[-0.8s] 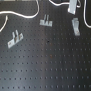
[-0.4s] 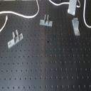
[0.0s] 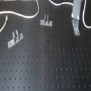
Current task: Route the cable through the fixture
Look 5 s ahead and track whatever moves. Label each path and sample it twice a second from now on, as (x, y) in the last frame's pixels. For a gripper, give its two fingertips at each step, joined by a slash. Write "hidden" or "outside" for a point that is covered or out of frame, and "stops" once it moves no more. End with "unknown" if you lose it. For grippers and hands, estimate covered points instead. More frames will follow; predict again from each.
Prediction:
robot gripper: (79, 4)/(80, 3) (81, 9)/(82, 9) (76, 12)/(77, 11) (74, 12)/(76, 12) (73, 13)/(74, 12) (71, 13)/(73, 12) (72, 13)/(73, 12) (75, 14)/(77, 13) (75, 16)/(77, 15) (71, 17)/(73, 16) (68, 17)/(70, 17)

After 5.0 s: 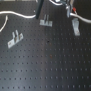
robot gripper: (68, 17)/(70, 17) (74, 17)/(76, 16) (73, 17)/(75, 17) (73, 17)/(74, 17) (72, 17)/(74, 17) (71, 18)/(73, 17) (70, 19)/(72, 19) (70, 19)/(72, 19) (70, 19)/(72, 19) (69, 19)/(71, 19) (69, 19)/(71, 19)

